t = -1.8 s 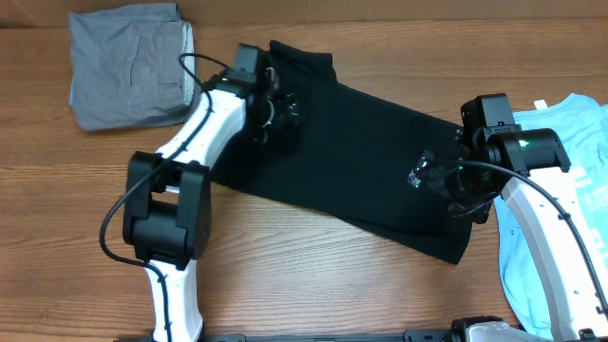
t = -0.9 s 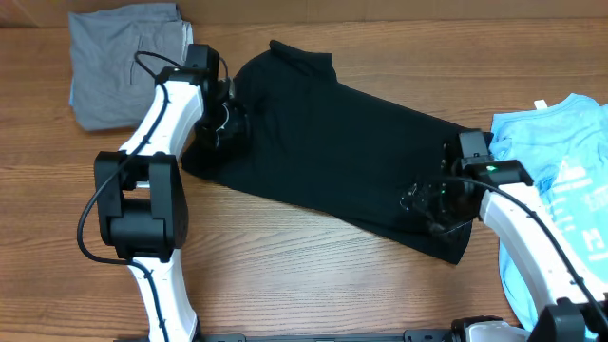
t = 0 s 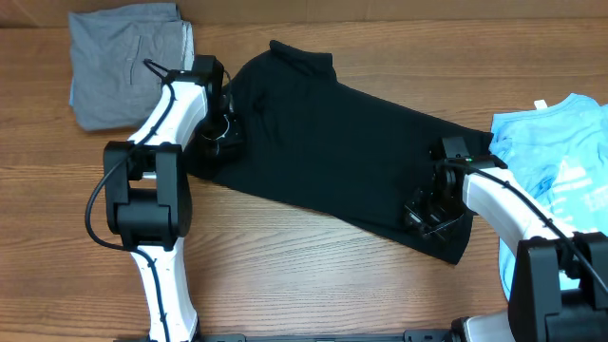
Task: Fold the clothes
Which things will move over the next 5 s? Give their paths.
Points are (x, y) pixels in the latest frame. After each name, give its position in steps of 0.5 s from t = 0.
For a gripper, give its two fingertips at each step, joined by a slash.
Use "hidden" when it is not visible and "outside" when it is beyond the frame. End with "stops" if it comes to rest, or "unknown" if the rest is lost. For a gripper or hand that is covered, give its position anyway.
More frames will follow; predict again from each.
black T-shirt: (335, 152) (299, 158) (297, 159) (302, 155) (318, 148) (334, 144) (334, 144) (332, 144) (325, 143) (314, 145) (301, 149)
robot's left gripper: (231, 153)/(232, 152) (191, 165)/(191, 165) (194, 173)/(194, 173) (196, 170)/(196, 170) (232, 172)/(232, 171) (250, 159)/(250, 159) (245, 140)/(245, 140) (242, 151)/(243, 151) (227, 149)/(228, 149) (203, 151)/(203, 151) (193, 150)/(193, 150)
robot's right gripper: (405, 227)/(410, 231) (409, 233)/(409, 233) (408, 236)/(408, 236) (419, 224)/(419, 224) (451, 193)/(451, 193) (472, 176)/(472, 176) (448, 207)/(448, 207) (447, 225)/(447, 226) (452, 228)/(452, 228) (456, 248)/(456, 248) (477, 230)/(477, 230)

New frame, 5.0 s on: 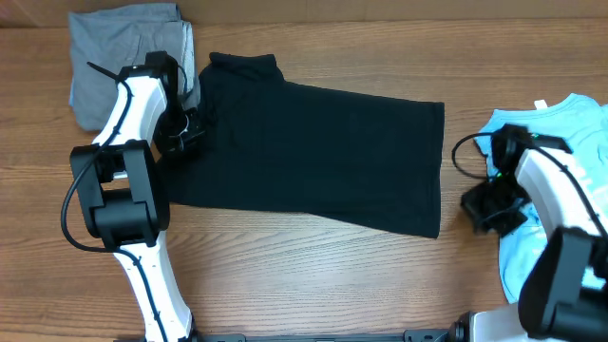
black T-shirt: (301, 149) (301, 149) (301, 149) (306, 152) (319, 157) (326, 160) (326, 160) (326, 160) (326, 160) (325, 158) (323, 150)
robot's left gripper: (193, 150)/(193, 150) (198, 143)/(223, 134) (189, 152)/(230, 137) (189, 153)/(230, 139) (193, 148)/(234, 133) (212, 127)/(247, 112) (228, 117)/(251, 109) (224, 106)/(252, 104) (231, 105)/(249, 104) (240, 108)/(240, 108) (216, 78)/(231, 79)
robot's right gripper: (477, 230)/(477, 230) (457, 189)/(469, 200) (424, 201)/(424, 202) (426, 224)/(426, 224) (459, 242)/(459, 242) (476, 225)/(476, 225) (471, 219)/(471, 219) stops

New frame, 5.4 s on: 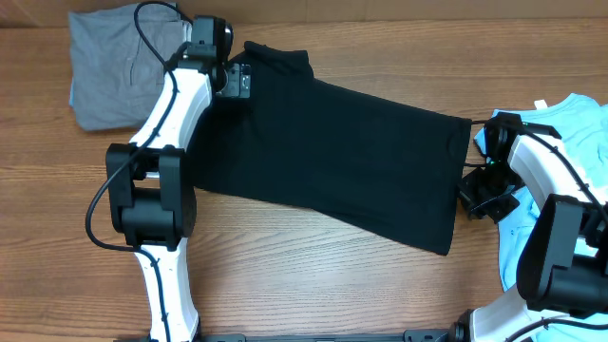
black T-shirt: (323, 149) (323, 149) (318, 149) (313, 150) (309, 150) (309, 150) (313, 155) (325, 167) (325, 167) (325, 167) (322, 176)
robot's left gripper: (196, 80)/(238, 81) (230, 108)/(231, 108) (221, 123)/(222, 123) (203, 128)/(203, 128) (204, 119)/(248, 119) (204, 122)/(248, 122) (207, 126)/(251, 125) (207, 126)/(251, 126) (231, 139)/(231, 139) (215, 168)/(215, 168) (210, 204)/(210, 204)
robot's right gripper: (470, 220)/(470, 220) (469, 217)/(469, 217) (469, 217)/(469, 217) (468, 216)/(468, 216) (425, 203)/(425, 203) (400, 216)/(400, 216) (402, 231)/(402, 231) (435, 269)/(435, 269) (450, 221)/(460, 230) (447, 219)/(457, 228) (447, 217)/(457, 226)

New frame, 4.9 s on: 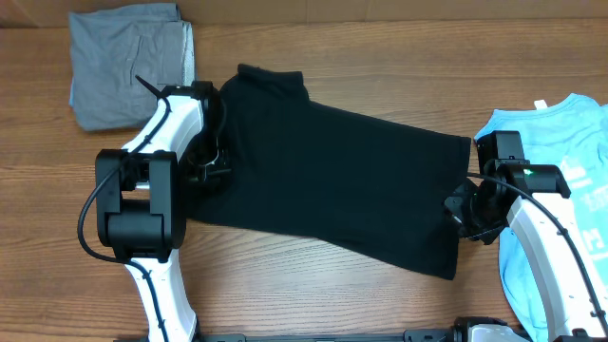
black T-shirt: (322, 175) (320, 181) (320, 181) (320, 181) (320, 181) (314, 193) stops
robot's left gripper: (212, 192)/(212, 192) (208, 217)/(208, 217) (216, 179)/(216, 179) (216, 188)/(216, 188) (217, 203)/(217, 203) (217, 262)/(217, 262) (203, 228)/(227, 220) (187, 111)/(234, 103) (186, 107)/(225, 102) (200, 114)/(235, 111) (210, 105)/(225, 104)
robot's right gripper: (447, 218)/(457, 227) (447, 212)/(457, 220) (445, 195)/(455, 204) (444, 196)/(453, 204) (444, 196)/(453, 204) (444, 196)/(453, 204) (442, 189)/(453, 198) stops

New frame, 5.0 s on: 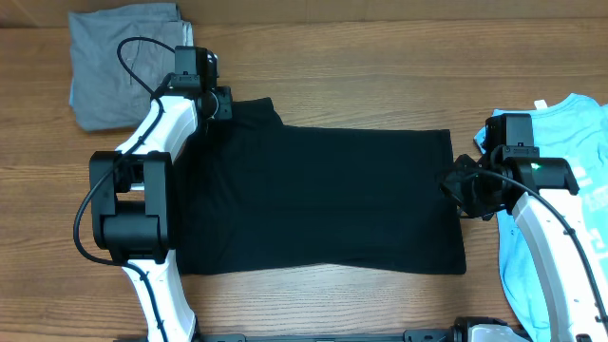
robot's left gripper: (210, 105)/(225, 104) (216, 103)/(219, 103) (217, 106)/(218, 106) (218, 106)/(218, 106) (218, 108)/(218, 108) (216, 108)/(219, 108) (217, 108)/(219, 108) (218, 108)/(218, 108) (222, 103)/(222, 103) (215, 102)/(215, 102) (209, 131)/(209, 131)
robot's right gripper: (440, 187)/(451, 196) (443, 142)/(455, 151) (447, 103)/(460, 112) (443, 125)/(456, 133) (442, 132)/(454, 138) (442, 131)/(454, 138) (444, 130)/(453, 135) (447, 133)/(449, 135) (449, 135)/(449, 135) (450, 147)/(450, 147) (459, 139)/(459, 139)

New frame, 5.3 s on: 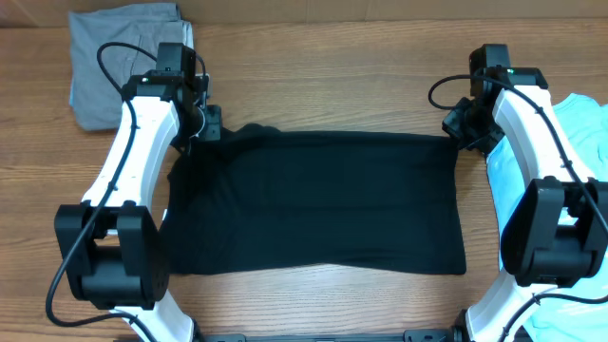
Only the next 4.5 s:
black T-shirt: (313, 200) (312, 211) (311, 218) (311, 220) (311, 222) (311, 222) (311, 222) (309, 223) stops
robot's left gripper: (206, 138)/(206, 138) (200, 154)/(200, 154) (194, 188)/(194, 188) (199, 213)/(199, 213) (204, 231)/(204, 231) (201, 239)/(209, 237) (200, 233)/(211, 229) (222, 197)/(222, 197) (227, 214)/(227, 214) (199, 216)/(200, 216)
robot's right gripper: (461, 145)/(461, 145) (464, 160)/(464, 160) (472, 179)/(472, 179) (481, 203)/(481, 203) (475, 215)/(475, 215) (470, 225)/(473, 228) (453, 213)/(488, 236) (451, 206)/(453, 207) (441, 207)/(441, 208) (438, 204)/(438, 204)

